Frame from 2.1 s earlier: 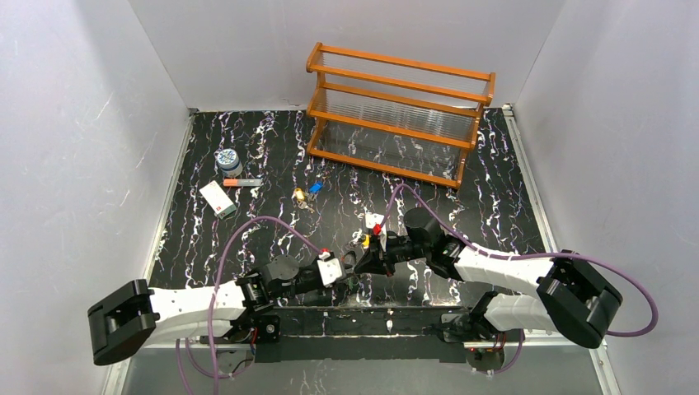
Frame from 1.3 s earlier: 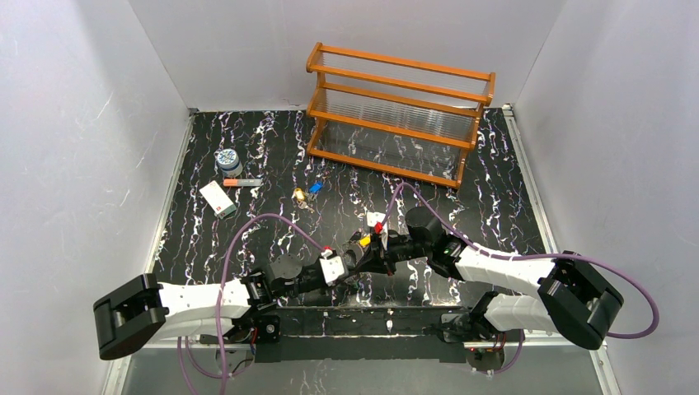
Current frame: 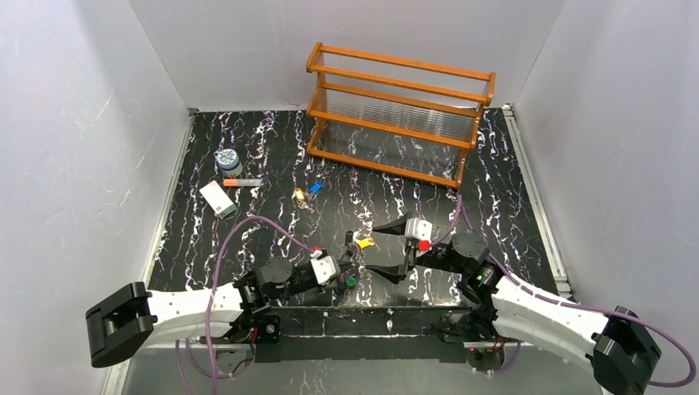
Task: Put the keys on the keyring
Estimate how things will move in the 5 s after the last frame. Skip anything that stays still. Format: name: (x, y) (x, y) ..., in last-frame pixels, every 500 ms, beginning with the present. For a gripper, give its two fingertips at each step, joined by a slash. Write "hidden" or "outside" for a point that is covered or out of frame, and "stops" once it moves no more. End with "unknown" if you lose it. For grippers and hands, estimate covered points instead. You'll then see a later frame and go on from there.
keyring with red, green and yellow keys: (353, 258) (350, 261) (348, 256) (326, 238) (298, 224) (290, 223) (282, 223) (281, 220) (280, 220) (285, 221) (296, 226)
blue-tagged key: (315, 190) (315, 190) (315, 190) (315, 190) (314, 190) (314, 191) (314, 192) (316, 191) (315, 190) (316, 187) (367, 172)
robot's left gripper: (353, 265)/(353, 265) (348, 260)/(348, 260) (347, 237)/(347, 237) (321, 211)/(321, 211) (291, 212)/(291, 212) (290, 210)/(290, 210) (271, 203)/(271, 203) (269, 203)/(269, 203) (268, 203)/(268, 203) (273, 204)/(273, 204) (292, 214)/(292, 214)
robot's right gripper: (365, 264)/(373, 229) (359, 251)/(372, 221) (353, 192)/(375, 185) (355, 192)/(374, 193) (324, 191)/(336, 190) (314, 187)/(322, 186) (312, 187)/(317, 187) (311, 187)/(315, 187) (309, 189)/(313, 190) (314, 193)/(314, 193) (355, 159)/(355, 159)

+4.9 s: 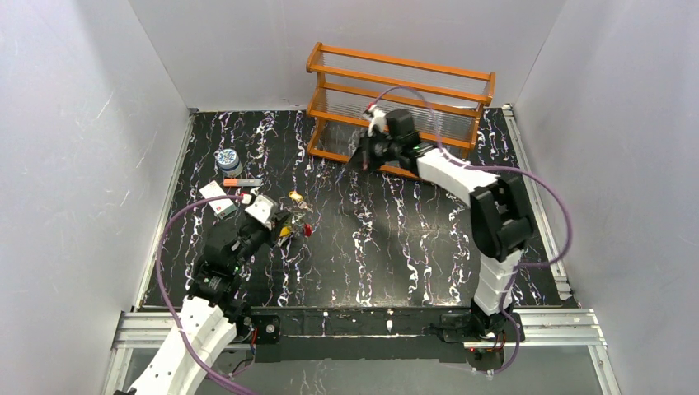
keyring with red, green and yellow keys: (295, 225) (306, 233) (345, 251) (338, 248) (335, 251) (334, 258) (333, 265) stops
blue-tagged key: (364, 169) (393, 191) (389, 204) (377, 225) (371, 237) (370, 243) (368, 248) (354, 260) (347, 264) stops
robot's left gripper: (289, 212)/(289, 212) (311, 220)/(311, 220) (341, 238)/(341, 238) (350, 248)/(350, 248) (312, 227)/(312, 227) (328, 245)/(328, 245) (341, 260)/(341, 260) stops
robot's right gripper: (345, 167)/(345, 167) (380, 177)/(380, 177) (386, 197)/(386, 197) (378, 229)/(378, 229) (376, 229)/(376, 229) (377, 232)/(377, 232) (371, 240)/(371, 240) (355, 259)/(355, 259) (347, 257)/(347, 257) stops

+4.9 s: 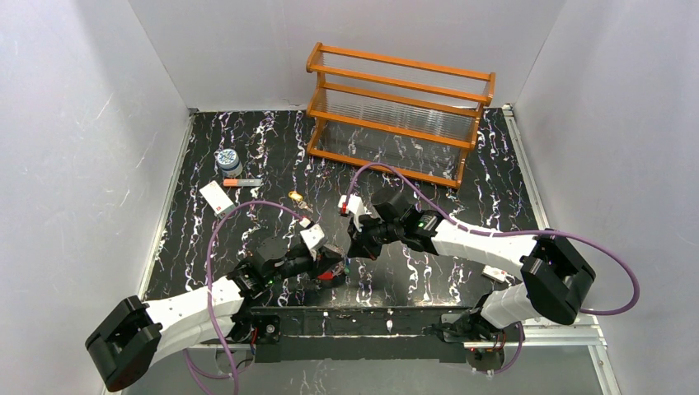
robot's right gripper: (348, 254)/(348, 254) (347, 253)/(347, 253) (345, 252)/(345, 252) (347, 250)/(347, 250) (348, 249)/(348, 249) (353, 261)/(362, 238) (356, 267)/(362, 234) (351, 273)/(350, 247) (347, 267)/(347, 261) (347, 263)/(347, 263) (352, 259)/(352, 259)

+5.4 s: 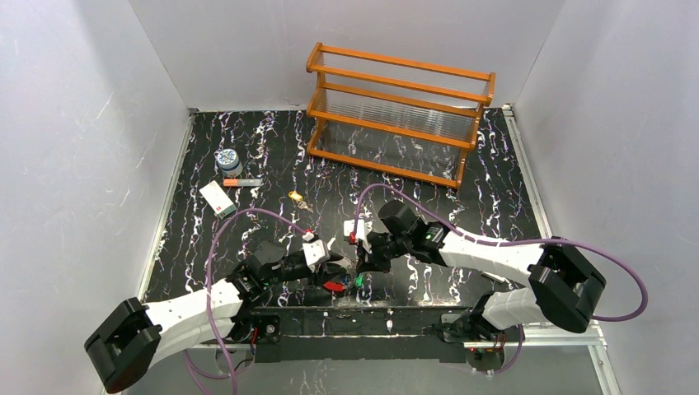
blue-tagged key: (346, 279) (347, 278) (348, 278) (348, 278) (348, 275) (349, 266) stops
robot's left gripper: (344, 261)/(347, 269) (351, 266)/(352, 271) (354, 273)/(354, 273) (354, 272)/(354, 273) (353, 268)/(353, 268) (347, 263)/(347, 263) stops
robot's right gripper: (357, 270)/(357, 270) (353, 272)/(353, 272) (354, 273)/(354, 273) (354, 273)/(354, 273) (349, 272)/(350, 248) (360, 259)/(361, 243) (355, 264)/(354, 256) stops

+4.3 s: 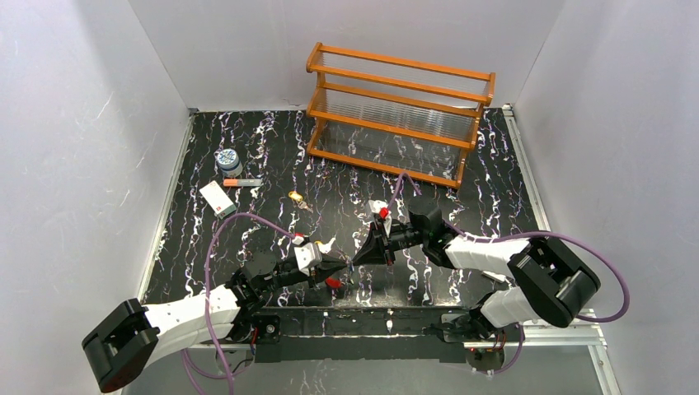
robot's right gripper: (352, 261)/(352, 261) (352, 262)/(352, 262) (356, 265)/(354, 247) (352, 269)/(350, 259) (348, 264)/(348, 264) (353, 263)/(353, 263) (356, 265)/(356, 265) (353, 269)/(353, 269) (351, 270)/(351, 270) (349, 271)/(349, 254) (360, 266)/(358, 250)

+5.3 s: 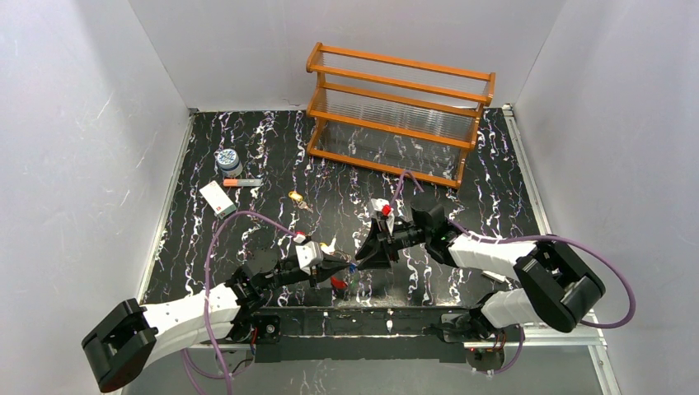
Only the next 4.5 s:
robot's left gripper: (349, 264)/(349, 264) (349, 265)/(349, 265) (349, 265)/(349, 265) (349, 264)/(349, 264) (349, 264)/(349, 264) (349, 263)/(349, 263) (348, 264)/(348, 264) (348, 264)/(348, 264) (347, 258)/(350, 267) (347, 247)/(352, 259)

